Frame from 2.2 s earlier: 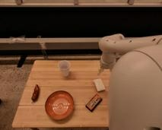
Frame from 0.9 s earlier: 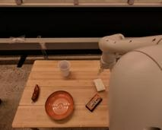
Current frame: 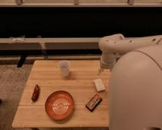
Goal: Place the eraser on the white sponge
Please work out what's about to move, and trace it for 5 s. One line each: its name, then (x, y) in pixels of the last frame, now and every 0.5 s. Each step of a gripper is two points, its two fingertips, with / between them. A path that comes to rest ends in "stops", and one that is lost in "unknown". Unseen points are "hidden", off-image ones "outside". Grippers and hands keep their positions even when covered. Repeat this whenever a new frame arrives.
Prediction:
robot's right gripper: (97, 75)/(112, 74) (89, 77)/(104, 76) (67, 83)/(82, 79) (45, 88)/(60, 83) (24, 103)/(40, 94) (17, 106)/(33, 97) (24, 93)/(38, 86) (31, 91)/(44, 85) (36, 95)/(46, 91) (41, 94)/(43, 93) (44, 90)/(45, 89)

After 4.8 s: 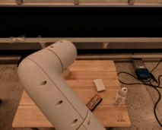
dark red chili pepper: hidden hidden hidden (79, 70) (85, 72) (91, 74) (94, 77) (96, 79) (99, 80) (101, 81) (102, 82)
robot's right gripper: (41, 93)/(42, 93) (50, 81)/(51, 81) (65, 72)/(66, 72) (78, 71)/(79, 71) (86, 72)/(87, 72) (90, 74)/(91, 74) (93, 76)/(94, 76) (95, 78)/(96, 78) (94, 80)/(101, 79) (93, 81)/(107, 79) (92, 83)/(106, 81)

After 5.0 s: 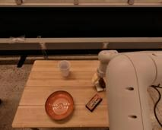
dark red chili pepper: (102, 82) (106, 82) (115, 77) hidden hidden hidden hidden hidden hidden hidden hidden
robot's right gripper: (92, 83)/(106, 81) (91, 83)/(105, 80) (91, 80)/(105, 76) (91, 77)/(106, 75) (95, 73)/(110, 72) (98, 72)/(113, 70) (99, 72)/(114, 70) (108, 75)/(123, 74) (107, 78)/(121, 77) (108, 79)/(122, 78) (110, 80)/(119, 79)

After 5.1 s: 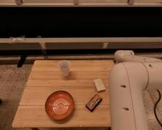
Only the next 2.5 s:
dark red chili pepper: hidden hidden (107, 77) (102, 80) (100, 82) (99, 82)
robot's right gripper: (111, 80)/(118, 80) (113, 79)/(114, 79) (105, 80)/(106, 80) (103, 84)/(104, 83) (99, 86)/(100, 86) (96, 87)/(102, 86)

